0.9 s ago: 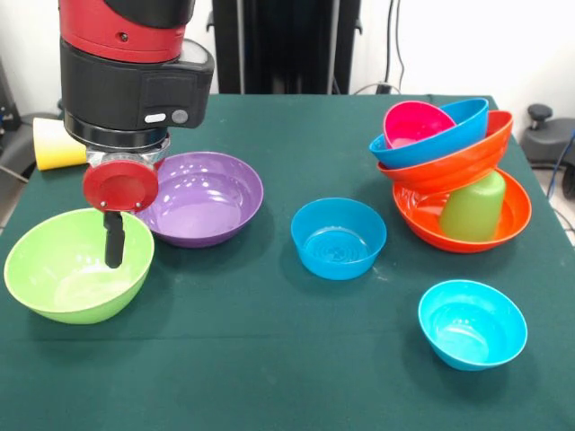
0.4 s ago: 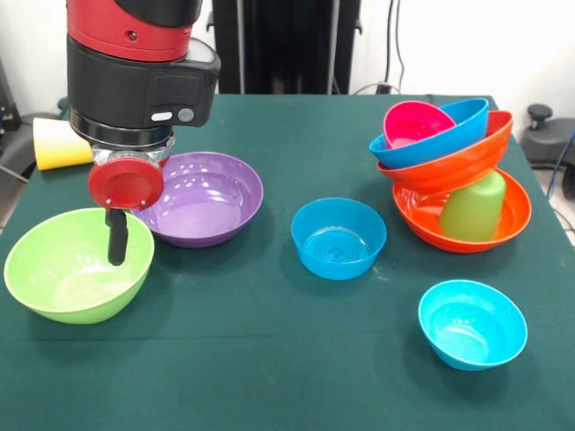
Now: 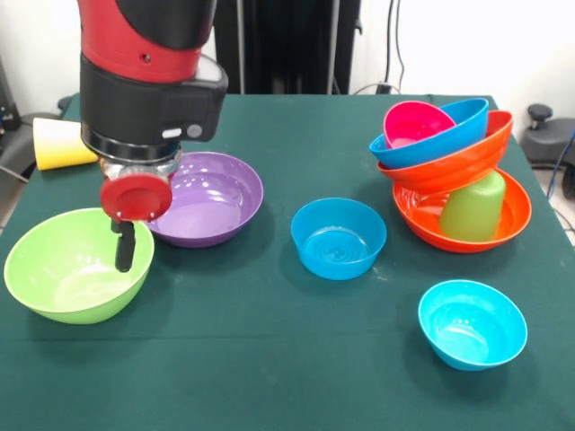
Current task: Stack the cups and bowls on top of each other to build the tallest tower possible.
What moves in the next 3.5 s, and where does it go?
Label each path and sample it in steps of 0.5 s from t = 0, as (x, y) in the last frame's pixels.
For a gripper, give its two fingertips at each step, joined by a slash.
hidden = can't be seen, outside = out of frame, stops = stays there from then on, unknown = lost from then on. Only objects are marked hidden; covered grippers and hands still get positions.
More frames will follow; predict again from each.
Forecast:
gripper: (121, 267)/(117, 239) (131, 286)/(126, 258) (140, 292)/(135, 263) (141, 291)/(136, 263) (133, 303)/(127, 274) (131, 326)/(124, 297) (136, 331)/(129, 302) (136, 332)/(130, 302)

